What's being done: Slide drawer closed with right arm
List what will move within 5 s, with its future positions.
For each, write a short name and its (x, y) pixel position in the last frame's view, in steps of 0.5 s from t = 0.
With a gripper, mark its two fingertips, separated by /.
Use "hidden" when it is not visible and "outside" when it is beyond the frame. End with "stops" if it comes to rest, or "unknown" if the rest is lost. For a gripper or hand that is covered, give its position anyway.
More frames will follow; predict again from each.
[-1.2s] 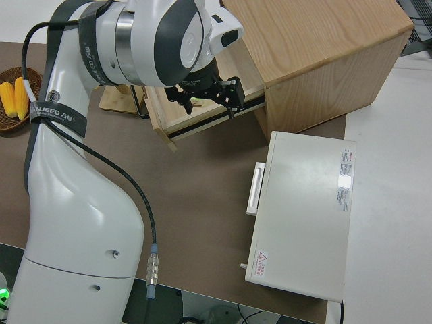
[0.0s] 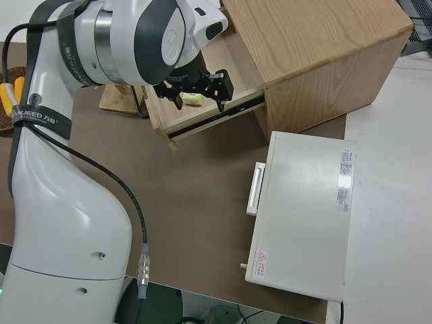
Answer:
wooden drawer with black handle: (199, 78) (199, 78) (199, 78) (199, 78) (199, 78) (199, 78) (199, 78) (201, 77) (205, 76) (209, 75) (221, 70)
small green carton: (195, 90) (195, 90) (195, 90) (195, 90) (195, 90) (195, 90) (195, 90) (197, 89) (201, 88) (205, 86) (218, 81)
black robot gripper: (180, 109)/(221, 111) (183, 110)/(209, 111) (186, 110)/(196, 111) (152, 107)/(156, 107) (116, 105)/(120, 105) (113, 110)/(116, 109) (109, 115)/(113, 113) (115, 115)/(119, 113) (126, 112)/(131, 110) (138, 108)/(143, 107) (155, 105)/(160, 104)

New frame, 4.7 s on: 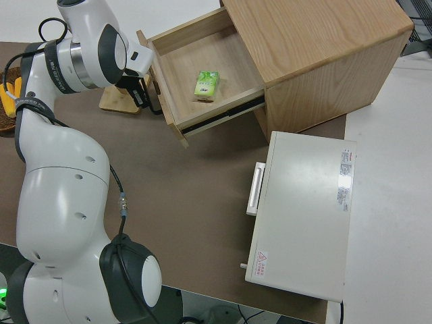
wooden drawer with black handle: (210, 74) (227, 67) (244, 60) (259, 54) (272, 48) (282, 45) stops
small green carton: (207, 86) (224, 78) (242, 71) hidden hidden hidden hidden hidden hidden hidden hidden
black robot gripper: (142, 107)/(146, 106) (162, 104)/(167, 102) (182, 101)/(188, 99) (203, 103)/(209, 101) (221, 105)/(227, 103) (234, 108)/(241, 105) (237, 103)/(242, 100) (233, 98)/(238, 95) (217, 102)/(221, 100) (201, 105)/(204, 105) (190, 109)/(196, 110)

